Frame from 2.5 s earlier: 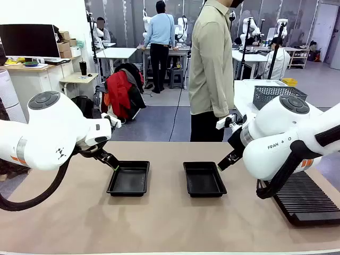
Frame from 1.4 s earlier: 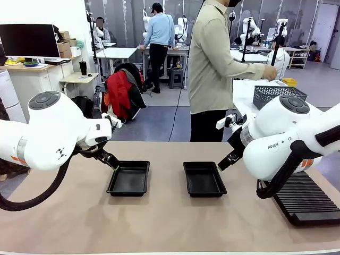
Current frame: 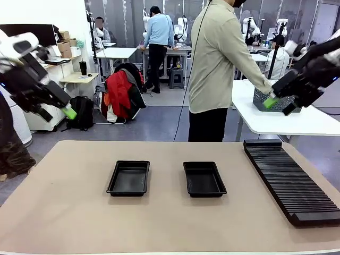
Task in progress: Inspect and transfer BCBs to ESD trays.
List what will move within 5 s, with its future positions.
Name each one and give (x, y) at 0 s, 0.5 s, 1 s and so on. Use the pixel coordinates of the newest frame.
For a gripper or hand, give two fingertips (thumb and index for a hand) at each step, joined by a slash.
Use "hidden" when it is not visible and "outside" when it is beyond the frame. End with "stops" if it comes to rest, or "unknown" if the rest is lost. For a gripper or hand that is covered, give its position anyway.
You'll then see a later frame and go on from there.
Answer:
green circuit board: hidden (281, 63) (270, 59) (273, 64) (273, 66) (270, 65) (265, 66) hidden hidden hidden hidden
hand on the left: (276, 95)/(278, 101) (284, 62)/(286, 67) (270, 56)/(272, 60) (264, 63)/(265, 67) (260, 67)/(261, 71) (265, 64)/(267, 68) (266, 66)/(267, 70) (271, 63)/(272, 67) (271, 63)/(273, 67) (272, 64)/(273, 67) (271, 64)/(274, 69)
hand on the right: outside outside (266, 57)/(269, 55) (267, 63)/(277, 59) (267, 65)/(279, 61) (267, 63)/(276, 61) (262, 65)/(266, 64) (263, 62)/(267, 60) stops
robot's left gripper: (70, 115)/(50, 119) (51, 84)/(28, 93) (53, 71)/(27, 84) (52, 67)/(25, 81) (52, 65)/(24, 79) (51, 52)/(20, 66) stops
robot's right gripper: (286, 112)/(269, 104) (320, 100)/(305, 83) outside/(333, 65) outside/(336, 60) outside/(339, 57) outside outside stops

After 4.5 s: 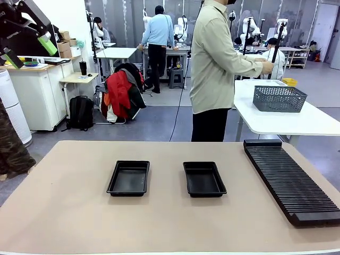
green circuit board: hidden hidden (274, 66) (276, 64) (273, 69) (272, 67) (271, 67) (278, 91) (285, 115) (291, 141) (295, 177)
hand on the left: (272, 64)/(273, 67) (271, 64)/(274, 69) (274, 64)/(279, 70) (276, 62)/(277, 70) (275, 66)/(275, 71) (274, 64)/(275, 70) (261, 61)/(266, 71) (228, 85)/(230, 93) (195, 108)/(195, 115) (168, 127)/(165, 132) (161, 127)/(159, 132)
hand on the right: (263, 62)/(268, 61) (264, 62)/(268, 61) (263, 63)/(268, 62) outside outside outside outside outside outside (293, 132)/(299, 134) (295, 167)/(301, 171)

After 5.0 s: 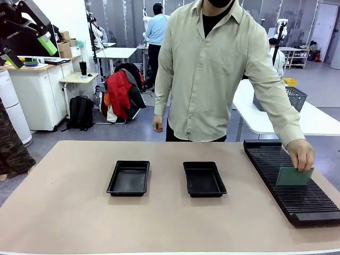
hand on the left: (161, 127)/(159, 132) (159, 129)/(157, 133) (152, 131)/(151, 135) (155, 135)/(153, 139) (184, 128)/(182, 133) (229, 108)/(227, 114) (272, 81)/(271, 86) (280, 94)/(283, 98) (279, 95)/(282, 99) (278, 84)/(280, 89) (276, 66)/(277, 71)
hand on the right: (295, 167)/(301, 171) (294, 154)/(303, 159) (256, 132)/(262, 136) (230, 118)/(233, 122) (226, 112)/(228, 116) (224, 107)/(224, 111) outside outside outside outside (263, 55)/(268, 54)
robot's right gripper: outside outside outside outside outside outside (325, 124)/(331, 139) (309, 140)/(318, 157) (301, 149)/(311, 168) (296, 159)/(307, 177) (293, 167)/(305, 185)

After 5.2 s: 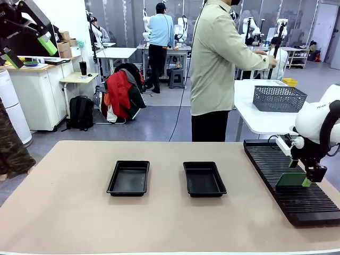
green circuit board: (295, 180) (295, 180) (295, 180) (295, 180) (295, 180) (295, 180) (295, 180) (295, 180) (296, 180) (305, 166) (325, 139)
green circuit board: (270, 57) (273, 56) (277, 55) (280, 55) (277, 60) hidden hidden hidden hidden (273, 66) (272, 67)
hand on the left: (275, 58)/(276, 64) (270, 60)/(271, 66) (266, 62)/(266, 68) (264, 62)/(264, 68) (269, 62)/(270, 67) (276, 63)/(276, 67) (278, 62)/(278, 67) (278, 63)/(278, 67) (277, 62)/(277, 67) (276, 64)/(277, 69) (275, 65)/(275, 70)
hand on the right: (263, 55)/(268, 54) (267, 56)/(274, 52) (270, 57)/(281, 50) (272, 57)/(286, 49) (271, 62)/(281, 57) outside outside outside outside outside outside
robot's right gripper: (292, 168)/(304, 185) (293, 167)/(305, 184) (292, 169)/(303, 186) (293, 172)/(301, 185) (295, 174)/(301, 184) (296, 176)/(300, 184) (297, 180)/(299, 184) (297, 180)/(298, 181) (298, 180)/(298, 180) (307, 167)/(308, 168) (333, 136)/(333, 136)

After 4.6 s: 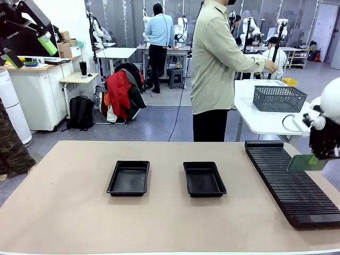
green circuit board: (308, 163) (329, 134) (339, 118) (339, 115) (339, 115) (322, 117) (283, 119) (236, 126) (192, 137) (165, 148) (147, 158)
green circuit board: (273, 66) (272, 67) (271, 66) (270, 66) (264, 63) hidden hidden hidden hidden hidden hidden
hand on the left: (275, 65)/(277, 70) (275, 64)/(275, 71) (274, 65)/(273, 70) (273, 65)/(272, 70) (263, 62)/(267, 69) (249, 73)/(253, 81) (240, 89)/(242, 96) (223, 106)/(222, 113) outside outside outside
hand on the right: outside outside outside outside (255, 62)/(259, 58) (259, 76)/(263, 75) outside outside outside outside outside
robot's right gripper: (312, 161)/(312, 162) (337, 130)/(337, 131) outside outside outside (333, 116)/(333, 117) (286, 118)/(286, 119) (239, 123)/(238, 123) (190, 138)/(189, 138) (155, 148)/(154, 147) (134, 156)/(134, 156)

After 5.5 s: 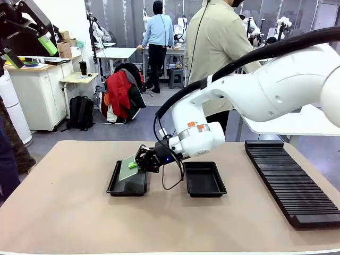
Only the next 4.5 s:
green circuit board: (129, 167) (127, 173) (126, 175) (126, 175) (128, 178) (134, 182) stops
robot's right gripper: (130, 166)/(130, 165) (129, 172)/(128, 171) (128, 173)/(127, 172) (128, 172)/(128, 172) (133, 174)/(125, 167) (148, 171)/(130, 161) (166, 163)/(144, 155) (170, 159)/(147, 153) stops

